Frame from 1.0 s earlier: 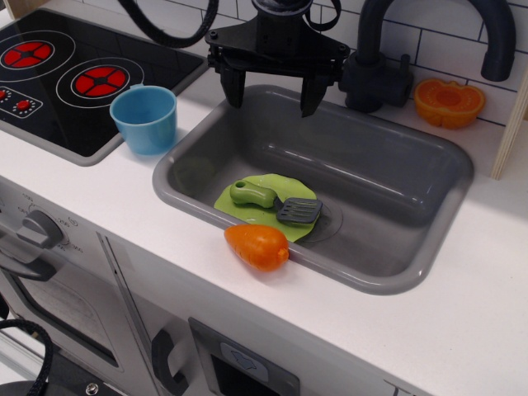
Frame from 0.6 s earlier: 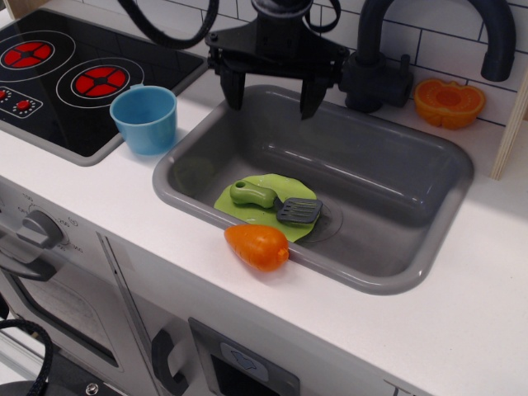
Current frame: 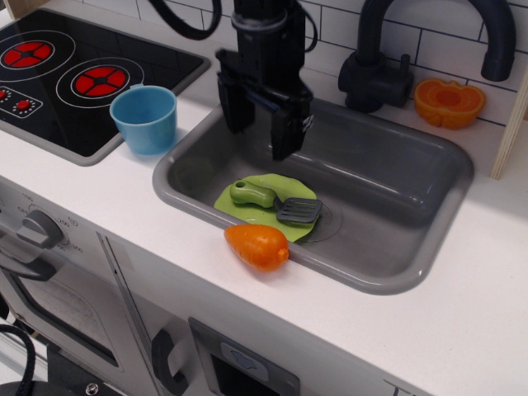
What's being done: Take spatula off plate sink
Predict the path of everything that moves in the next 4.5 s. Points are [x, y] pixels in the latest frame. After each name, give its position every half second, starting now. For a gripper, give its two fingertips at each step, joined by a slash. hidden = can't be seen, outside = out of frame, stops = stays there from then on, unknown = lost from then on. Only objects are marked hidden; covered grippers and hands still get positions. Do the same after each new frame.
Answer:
green-handled toy spatula: [276, 202] [276, 202] [276, 202] [276, 202] [280, 200] [300, 163] [345, 166] [370, 186] [375, 224] [375, 224]
black robot gripper: [236, 133]/[280, 159] [250, 143]/[264, 178] [252, 167]/[239, 212] [250, 187]/[241, 221] [252, 191]/[246, 212] [268, 160]/[267, 182] [302, 175]/[321, 192] [332, 207]/[365, 221] [337, 220]/[380, 235] [322, 169]/[383, 188]

